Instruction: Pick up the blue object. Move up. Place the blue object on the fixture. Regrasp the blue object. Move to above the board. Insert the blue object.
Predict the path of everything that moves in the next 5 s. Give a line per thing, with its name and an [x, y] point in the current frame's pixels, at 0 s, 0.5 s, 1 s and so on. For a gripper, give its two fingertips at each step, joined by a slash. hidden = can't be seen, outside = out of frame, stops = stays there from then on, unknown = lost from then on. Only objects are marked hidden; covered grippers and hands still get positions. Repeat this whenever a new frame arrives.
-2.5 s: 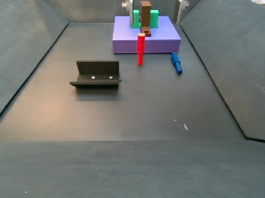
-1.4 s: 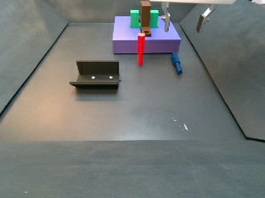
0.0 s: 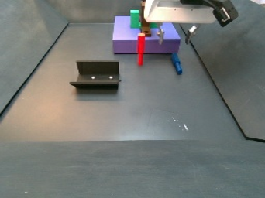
gripper: [160, 42]/[185, 43] [157, 45]/[182, 45] [157, 47]/[182, 47] [158, 48]/[182, 48] [159, 49]/[183, 49] [160, 50]/[184, 50] [164, 49]/[188, 49] [159, 53]/[183, 52] [161, 55]/[185, 55] [159, 58]/[183, 59] [166, 59]/[177, 59]

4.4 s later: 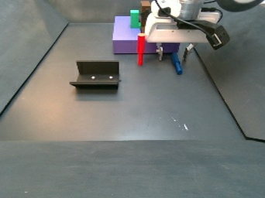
blue peg: [176, 63] [176, 63] [177, 63] [180, 63] [179, 59] [182, 47] [174, 42] [161, 38] [141, 38] [125, 38] [114, 46]
gripper: [160, 58]/[183, 58] [166, 59]/[176, 59] [167, 59]/[178, 59] [170, 59]/[181, 59] [170, 55]/[181, 55] [171, 44]/[183, 44] [164, 39]/[176, 40] [151, 33]/[164, 34] [132, 29]/[146, 30] [117, 29]/[132, 30] [106, 36]/[120, 37]

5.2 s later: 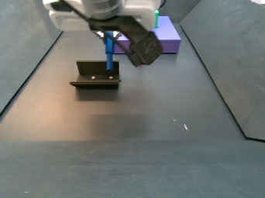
blue peg: [110, 50] [100, 60] [95, 64] stops
gripper: [102, 40]/[116, 41] [92, 49]/[105, 49] [88, 55]/[101, 55] [77, 52]/[107, 53] [67, 25]/[100, 30] [67, 16]/[100, 21] [69, 23]/[101, 27] [72, 36]/[105, 38] [74, 39]/[106, 40] [74, 45]/[105, 46] [76, 54]/[106, 56]

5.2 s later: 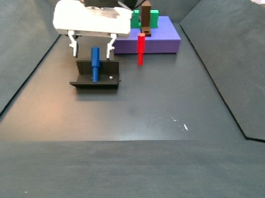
blue peg: [95, 64] [95, 64] [93, 63] [92, 60] [90, 60] [86, 50] hidden hidden hidden hidden hidden
gripper: [76, 57]/[106, 59] [78, 57]/[107, 59] [86, 57]/[99, 58] [85, 52]/[98, 54] [84, 52]/[98, 53] [78, 43]/[92, 44] outside outside outside outside outside

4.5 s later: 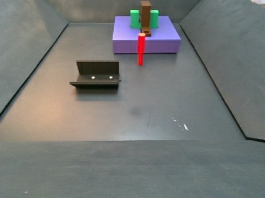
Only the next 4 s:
blue peg: hidden hidden hidden hidden hidden [144, 4] [144, 4] [144, 6] [144, 11]
gripper: outside outside outside outside outside outside outside outside [138, 5]/[147, 4]

